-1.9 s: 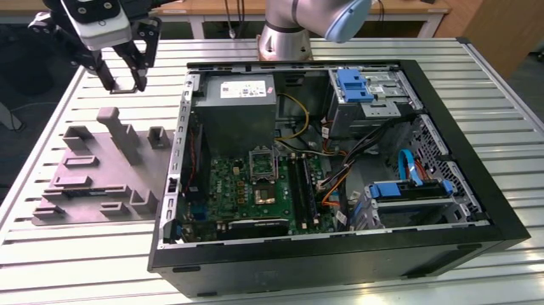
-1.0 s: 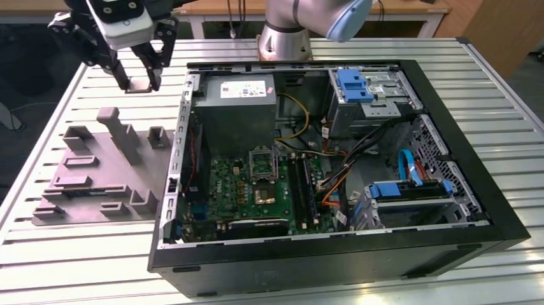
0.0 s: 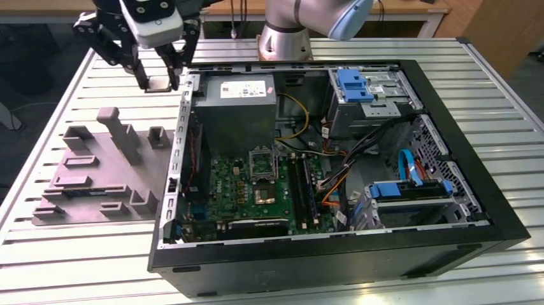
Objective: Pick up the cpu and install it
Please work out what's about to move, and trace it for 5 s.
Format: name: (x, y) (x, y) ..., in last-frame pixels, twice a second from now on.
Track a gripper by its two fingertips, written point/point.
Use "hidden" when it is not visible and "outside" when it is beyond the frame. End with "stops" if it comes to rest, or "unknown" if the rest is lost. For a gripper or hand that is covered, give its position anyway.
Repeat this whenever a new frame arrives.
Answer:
CPU chip: (158, 85) (168, 84) (177, 84) (187, 83) (197, 83) (206, 82) (216, 82) (225, 81) (233, 81) (240, 81) (247, 81)
gripper: (175, 92)/(149, 92) (185, 91)/(158, 91) (194, 91)/(168, 91) (204, 90)/(177, 90) (213, 89)/(186, 90) (222, 89)/(195, 89) (231, 88)/(204, 89) (240, 88)/(214, 88) (250, 87)/(224, 88) (260, 87)/(234, 87) (269, 86)/(243, 87)

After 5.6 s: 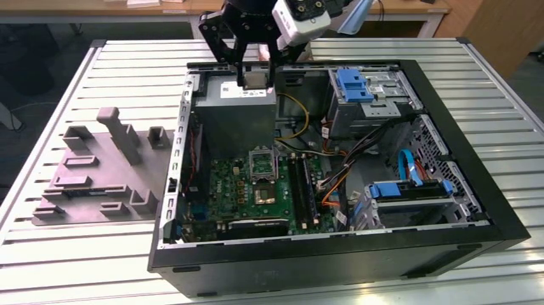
CPU chip: (255, 80) (258, 83) (262, 86) (264, 87) (266, 88) (267, 88) (269, 88) (269, 91) (269, 95) (269, 104) (269, 111)
gripper: (270, 86)/(244, 87) (270, 88)/(244, 88) (272, 93)/(246, 94) (282, 93)/(256, 93) (284, 93)/(258, 93) (284, 93)/(258, 93) (284, 93)/(258, 93) (284, 96)/(258, 96) (284, 100)/(258, 100) (284, 108)/(259, 109) (285, 117)/(260, 118)

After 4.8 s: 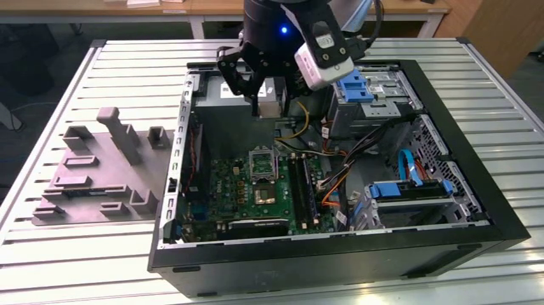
CPU chip: (269, 109) (270, 114) (270, 114) (270, 114) (269, 116) (268, 123) (269, 131) (269, 136) (269, 141) (269, 146) (269, 151)
gripper: (285, 115)/(259, 115) (285, 119)/(260, 119) (285, 119)/(260, 119) (285, 119)/(260, 119) (284, 121)/(259, 122) (284, 126)/(259, 127) (284, 134)/(259, 135) (284, 140)/(260, 141) (284, 145)/(260, 146) (285, 151)/(260, 152) (285, 157)/(261, 157)

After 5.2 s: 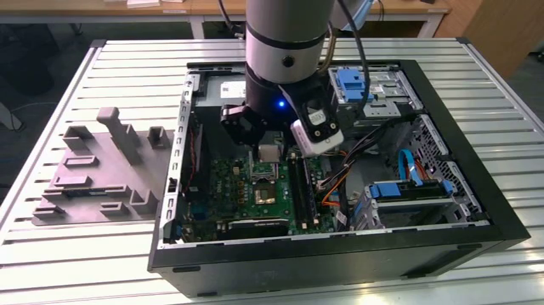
CPU chip: (269, 153) (269, 155) (269, 156) (269, 158) (269, 160) (269, 162) (269, 165) (269, 167) (269, 170) (269, 174) (269, 177)
gripper: (285, 158)/(261, 159) (284, 162)/(261, 162) (284, 164)/(261, 164) (284, 164)/(261, 164) (284, 164)/(261, 164) (284, 164)/(261, 165) (284, 168)/(261, 169) (283, 172)/(261, 172) (284, 176)/(261, 176) (284, 179)/(262, 180) (284, 182)/(262, 183)

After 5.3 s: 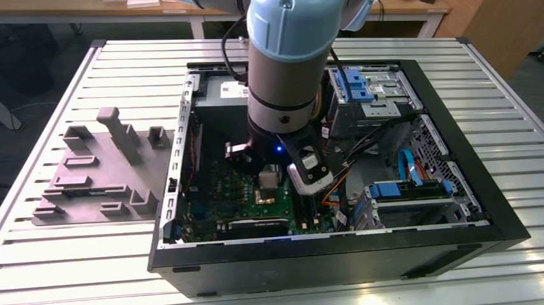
CPU chip: (269, 180) (269, 181) (268, 183) (268, 186) (267, 187) (266, 189) (265, 191) stops
gripper: (284, 185)/(262, 185) (284, 186)/(262, 187) (284, 187)/(262, 188) (283, 189)/(262, 190) (282, 192)/(261, 193) (281, 193)/(260, 194) (281, 194)/(260, 195) stops

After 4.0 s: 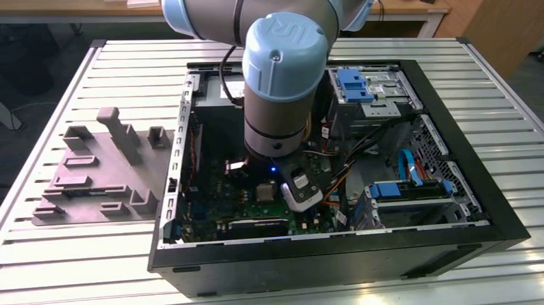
gripper: (280, 197)/(259, 198) (279, 197)/(259, 198) (279, 197)/(259, 198) (279, 197)/(259, 198) (281, 197)/(257, 198) (281, 194)/(257, 195) (281, 191)/(257, 192) (278, 189)/(260, 189) (273, 189)/(265, 189) stops

